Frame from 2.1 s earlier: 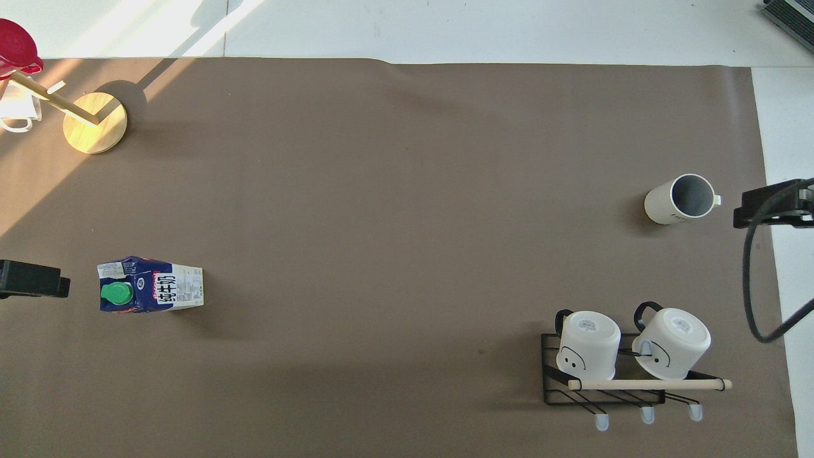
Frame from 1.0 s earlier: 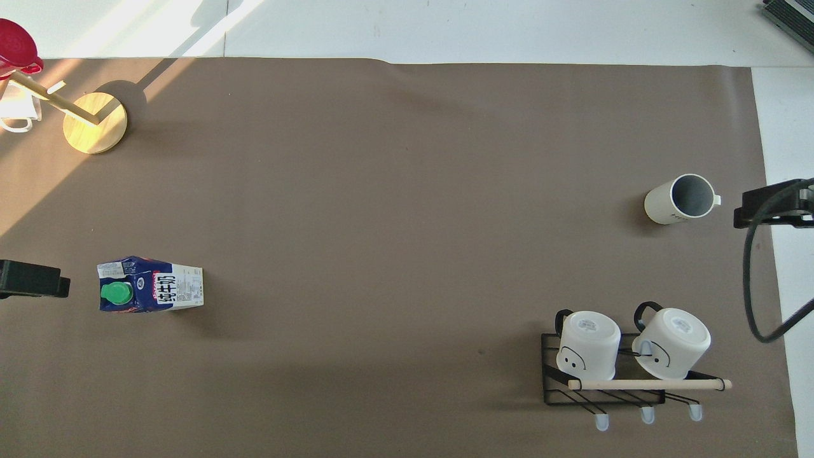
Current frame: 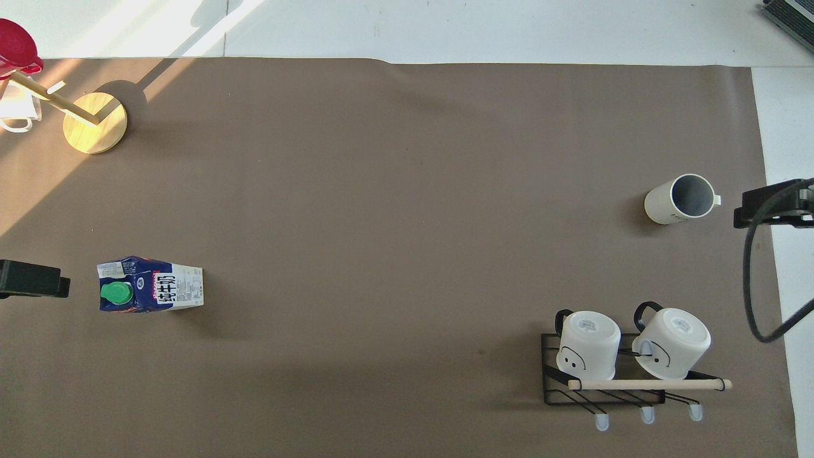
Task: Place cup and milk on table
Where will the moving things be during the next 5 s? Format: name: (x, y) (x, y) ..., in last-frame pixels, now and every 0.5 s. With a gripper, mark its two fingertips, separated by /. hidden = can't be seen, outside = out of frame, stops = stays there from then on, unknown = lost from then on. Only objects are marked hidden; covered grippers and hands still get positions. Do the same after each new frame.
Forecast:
robot's right gripper: outside/(743, 218) outside/(743, 218) outside/(743, 218) outside/(743, 218) outside/(743, 218) outside/(743, 218) outside/(743, 218) outside/(762, 217) outside/(768, 206) (790, 222)/(723, 207) (729, 206)/(674, 197)

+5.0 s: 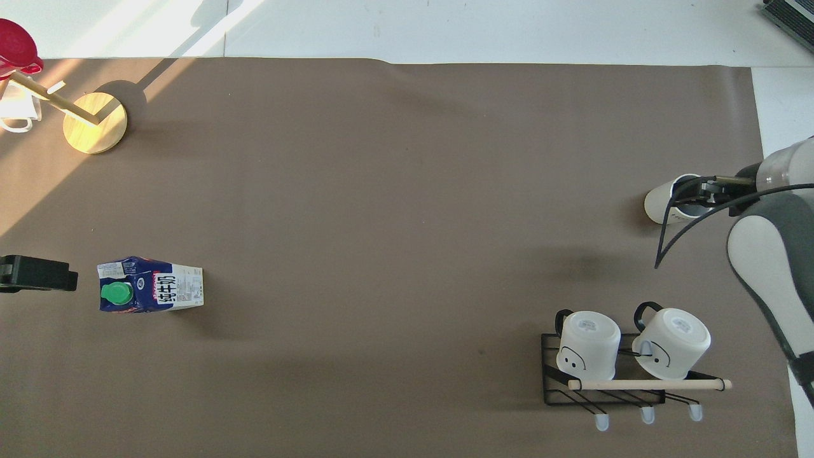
blue and white milk carton: (153, 285) (153, 285) (153, 285) (153, 285) (153, 285) (152, 283) (154, 270) (189, 263) (216, 269) stops
white cup with grey interior: (680, 200) (680, 200) (680, 200) (680, 200) (680, 200) (682, 196) (657, 190) (574, 202) (494, 233) hidden hidden
robot's left gripper: (67, 280)/outside (103, 275)/(35, 278) (133, 279)/(73, 276) (153, 291)/(97, 289) (154, 291)/(102, 289) (145, 286)/(113, 285) (143, 267)/(117, 269) (192, 264)/(165, 267) (216, 270)/(189, 274) stops
robot's right gripper: (729, 206)/(675, 198) (709, 190)/(657, 184) (702, 188)/(652, 185) (699, 185)/(650, 183) (684, 191)/(650, 190) (672, 189)/(670, 189) (637, 176)/(634, 176) (544, 193)/(542, 193) (471, 224)/(469, 224) (422, 253)/(420, 253) (378, 277)/(376, 276)

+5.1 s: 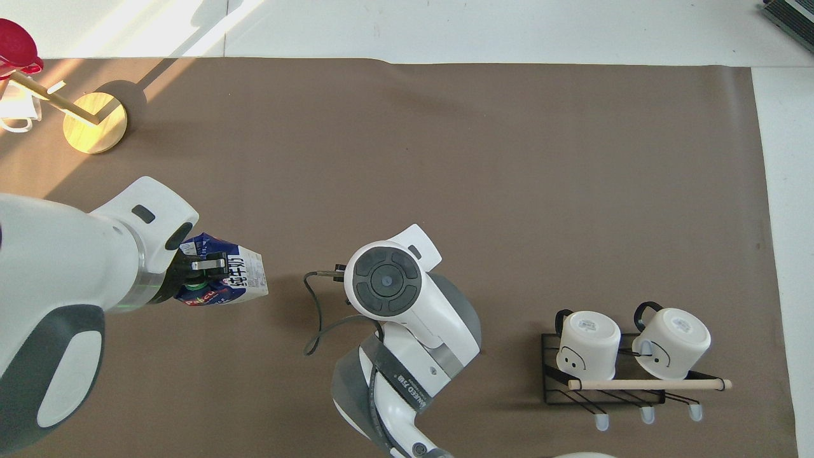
blue and white milk carton: (218, 270) (222, 272) (241, 276) (286, 281) (303, 285) (310, 290) (314, 294) stops
robot's left gripper: (216, 270)/(189, 274) (217, 270)/(190, 274) (255, 282)/(228, 285) (294, 280)/(269, 283) (307, 285)/(283, 287) (316, 294)/(293, 296) (325, 294)/(283, 298) (297, 288)/(235, 294) (163, 261)/(91, 256) (102, 258)/(27, 254) (97, 261)/(21, 258)
robot's right gripper: (378, 278)/(372, 277) (398, 272)/(355, 261) (519, 232)/(466, 206) (690, 218)/(629, 195) (767, 214)/(695, 195) (787, 223)/(710, 211) (800, 227)/(722, 215) stops

